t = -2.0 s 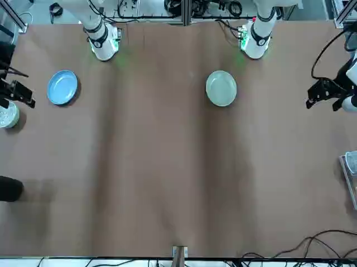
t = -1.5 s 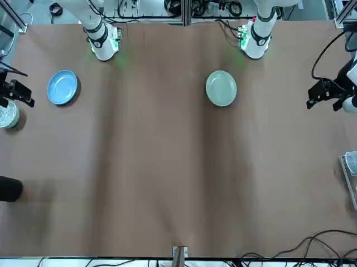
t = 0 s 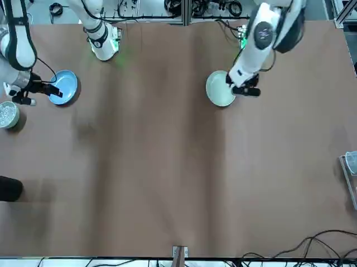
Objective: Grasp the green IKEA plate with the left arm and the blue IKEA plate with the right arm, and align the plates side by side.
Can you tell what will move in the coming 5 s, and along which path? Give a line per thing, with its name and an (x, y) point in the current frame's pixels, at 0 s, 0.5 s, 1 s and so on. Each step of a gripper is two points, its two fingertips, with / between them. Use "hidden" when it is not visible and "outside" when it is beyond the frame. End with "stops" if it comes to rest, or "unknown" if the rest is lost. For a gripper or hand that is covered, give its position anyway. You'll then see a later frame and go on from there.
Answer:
blue plate: (62, 87) (62, 87) (65, 90) (71, 94) (79, 98) (89, 101) (104, 103) (122, 103) (129, 108) (136, 114) (137, 116)
green plate: (221, 88) (221, 88) (220, 89) (215, 95) (209, 103) (211, 117) (208, 121) (202, 127) (192, 128) (181, 129) (179, 129)
left gripper: (61, 95)/(32, 103) (69, 93)/(42, 101) (77, 99)/(49, 106) (84, 105)/(56, 112) (92, 112)/(63, 118) (102, 116)/(73, 123) (115, 119)/(87, 126) (132, 120)/(104, 124) (137, 126)/(109, 129) (142, 133)/(115, 133) (143, 134)/(117, 134)
right gripper: (228, 85)/(235, 95) (211, 89)/(219, 97) (206, 102)/(215, 106) (198, 110)/(208, 115) (190, 118)/(201, 125) (182, 123)/(197, 130) (178, 126)/(193, 132) (170, 129)/(187, 135) (162, 126)/(178, 134) (153, 124)/(168, 133) (151, 123)/(165, 132)

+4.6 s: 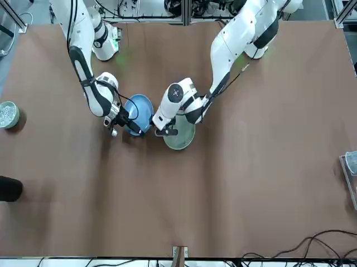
blue plate: (138, 115) (137, 116) (136, 117) (134, 122) (135, 129) (142, 129) (147, 130) stops
left gripper: (143, 134)/(116, 134) (143, 134)/(117, 134) (142, 134)/(117, 135) (146, 135)/(120, 135) (154, 135)/(125, 133) (160, 133)/(132, 131) (166, 131)/(137, 130) (165, 132)/(138, 129) (165, 137)/(141, 131) (157, 153)/(141, 150) (146, 166)/(136, 168)
right gripper: (152, 123)/(166, 132) (150, 123)/(165, 132) (149, 123)/(164, 132) (151, 124)/(165, 132) (162, 125)/(175, 132) (183, 124)/(197, 129) (209, 123)/(226, 125) (252, 123)/(275, 123) (277, 116)/(304, 115) (292, 102)/(319, 103) (306, 92)/(331, 93)

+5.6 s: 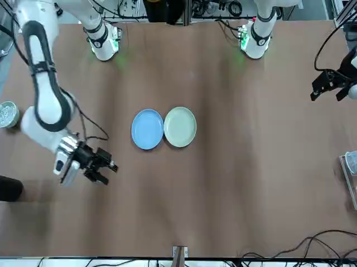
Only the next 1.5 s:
left gripper: (117, 170)/(107, 183) (84, 145)/(70, 155) (54, 122)/(34, 127) (37, 108)/(13, 110)
right gripper: (312, 100)/(339, 100) (305, 99)/(330, 101) stops

